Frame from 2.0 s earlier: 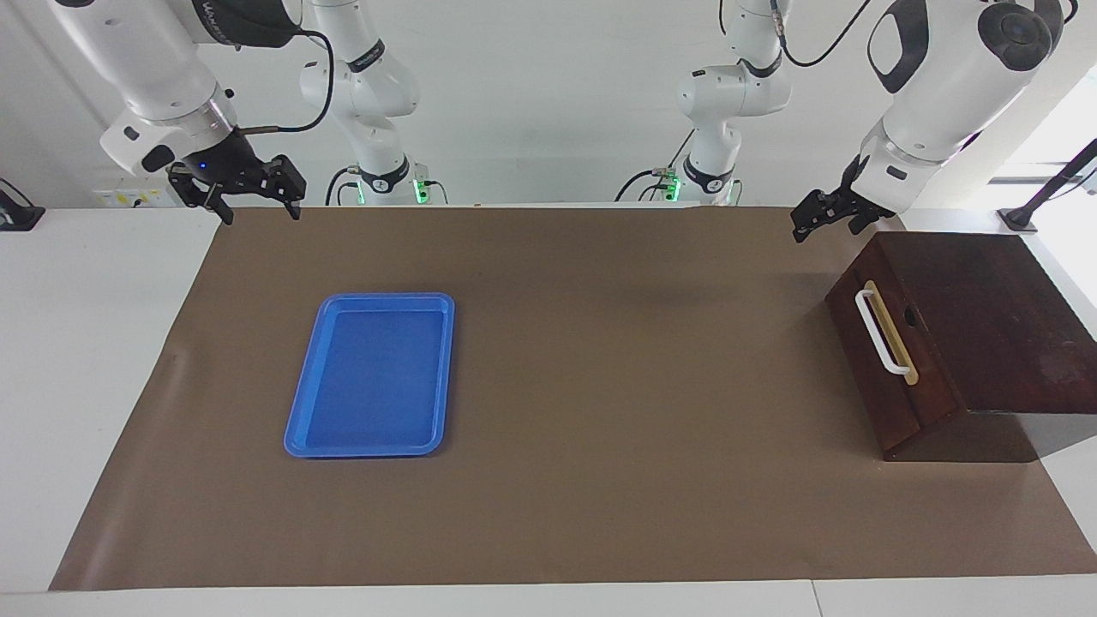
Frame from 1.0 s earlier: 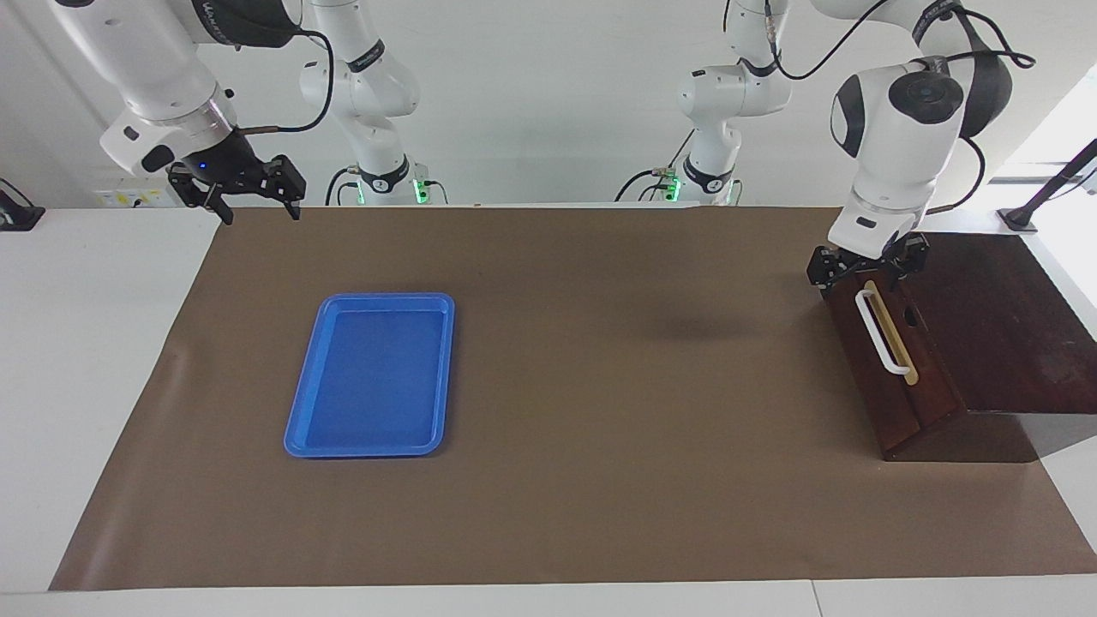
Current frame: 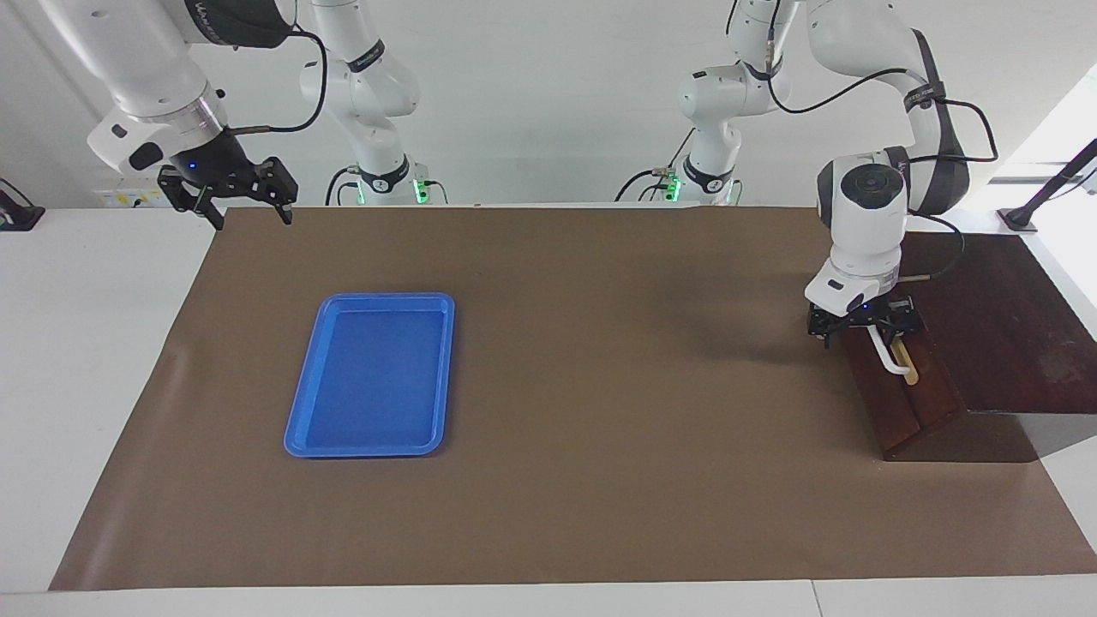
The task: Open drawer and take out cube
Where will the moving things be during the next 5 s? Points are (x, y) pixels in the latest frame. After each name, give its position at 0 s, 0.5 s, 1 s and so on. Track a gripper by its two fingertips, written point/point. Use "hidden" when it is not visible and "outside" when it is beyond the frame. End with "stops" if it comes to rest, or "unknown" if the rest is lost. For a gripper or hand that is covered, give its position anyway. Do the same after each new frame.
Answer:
wooden drawer with white handle: (965, 336) (959, 336) (888, 336) (860, 336) stops
yellow cube: hidden hidden (874, 324) (847, 323) (842, 324) (842, 324) (842, 323) (837, 319) (773, 290) (621, 273) (570, 294)
robot's left gripper: (831, 345)/(887, 342) (831, 350)/(888, 349) (747, 358)/(799, 350) (730, 350)/(780, 339) (827, 333)/(871, 310) (874, 339)/(880, 300) (861, 336)/(855, 297) (867, 333)/(861, 310) (795, 303)/(789, 279) (637, 285)/(635, 263) (586, 308)/(581, 287)
robot's right gripper: (222, 225)/(286, 220) (219, 227)/(282, 222) (199, 239)/(265, 236) (188, 245)/(255, 242) (177, 244)/(245, 241) (172, 240)/(239, 238) (196, 240)/(255, 243) (288, 250)/(328, 267) (383, 274)/(410, 303) (446, 288)/(465, 322) (505, 305)/(516, 343)

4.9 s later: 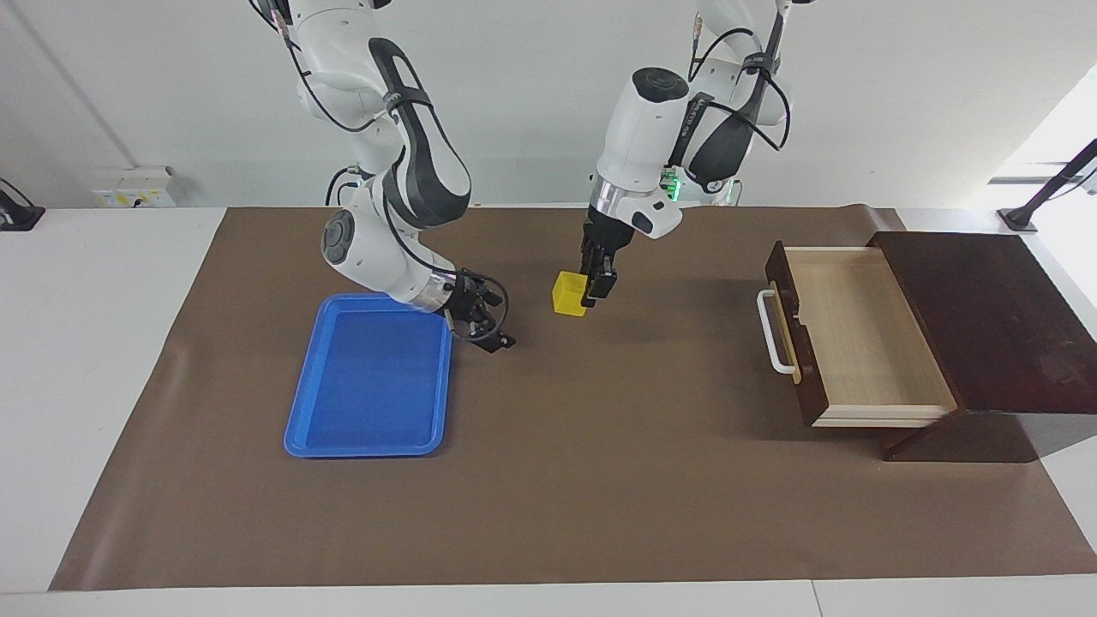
wooden drawer with white handle: (860, 336) (860, 336) (860, 336) (860, 336) (860, 336) (860, 336) (860, 336) (866, 336) (920, 336) (956, 336) (964, 336)
yellow cube: (571, 293) (561, 298) (556, 297) (556, 297) (561, 297) (553, 298) (487, 318) (398, 350) (377, 377) (366, 388) (362, 389)
robot's left gripper: (588, 306)/(584, 285) (579, 312)/(573, 291) (571, 308)/(566, 287) (573, 310)/(568, 289) (577, 309)/(571, 288) (608, 321)/(596, 292) (717, 353)/(696, 313) (806, 363)/(784, 323) (861, 359)/(842, 318) (906, 352)/(888, 310) (901, 352)/(891, 310)
robot's right gripper: (498, 305)/(510, 342) (540, 297)/(552, 334) (546, 295)/(558, 333) (551, 297)/(561, 329) (561, 297)/(568, 320) (560, 299)/(567, 322) (494, 318)/(497, 344) (400, 349)/(397, 376) (383, 376)/(380, 402) (378, 389)/(375, 415) (370, 390)/(367, 415)

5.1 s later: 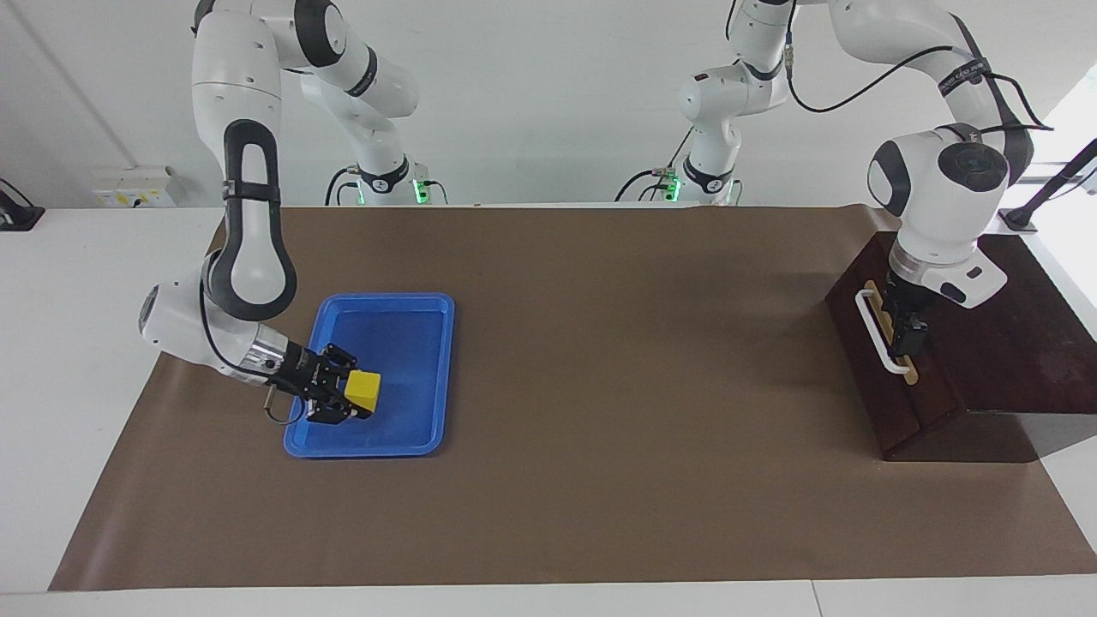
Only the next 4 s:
yellow cube: (362, 389) (390, 371) (415, 346) stops
robot's left gripper: (898, 352)/(890, 310) (863, 345)/(865, 305) (802, 272)/(844, 247) (778, 238)/(830, 230) (767, 237)/(819, 230) (767, 237)/(819, 230) (799, 231)/(850, 221) stops
robot's right gripper: (372, 389)/(369, 415) (401, 370)/(399, 396) (425, 344)/(424, 368) (425, 337)/(425, 360) (421, 328)/(421, 363) (419, 327)/(415, 366) (382, 297)/(387, 333) (279, 264)/(320, 281) (218, 247)/(282, 243)

